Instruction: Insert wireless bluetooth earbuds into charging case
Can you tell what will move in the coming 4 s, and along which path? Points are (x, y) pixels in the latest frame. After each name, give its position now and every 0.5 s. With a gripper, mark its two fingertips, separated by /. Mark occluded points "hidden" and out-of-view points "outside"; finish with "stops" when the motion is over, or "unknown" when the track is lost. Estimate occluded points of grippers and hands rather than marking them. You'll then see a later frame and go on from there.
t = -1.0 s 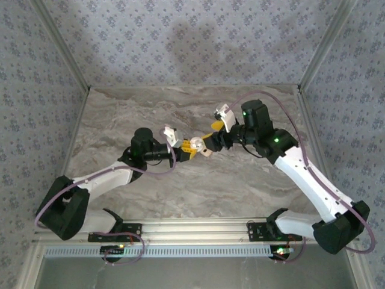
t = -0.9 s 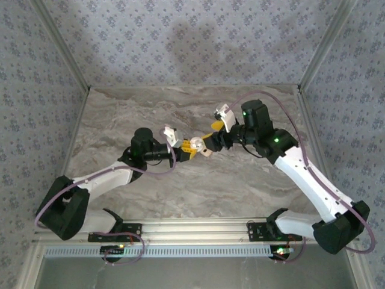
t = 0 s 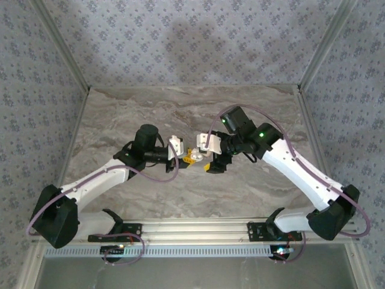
white round charging case: (196, 155) (197, 157) (199, 150) (197, 153) (196, 163) (194, 167) stops
robot's left gripper: (194, 156)/(195, 160) (194, 155)/(195, 159) (195, 152)/(196, 155) (197, 150)/(199, 150) (195, 165)/(198, 164) (188, 169)/(195, 167) (156, 151)/(176, 148) (106, 142)/(129, 139) (102, 144)/(123, 141)
robot's right gripper: (205, 167)/(204, 145) (199, 167)/(198, 149) (212, 169)/(212, 154) (221, 141)/(233, 139) (227, 141)/(239, 143) (228, 141)/(240, 144) (234, 136)/(252, 139) (259, 137)/(281, 140) (256, 141)/(276, 141)

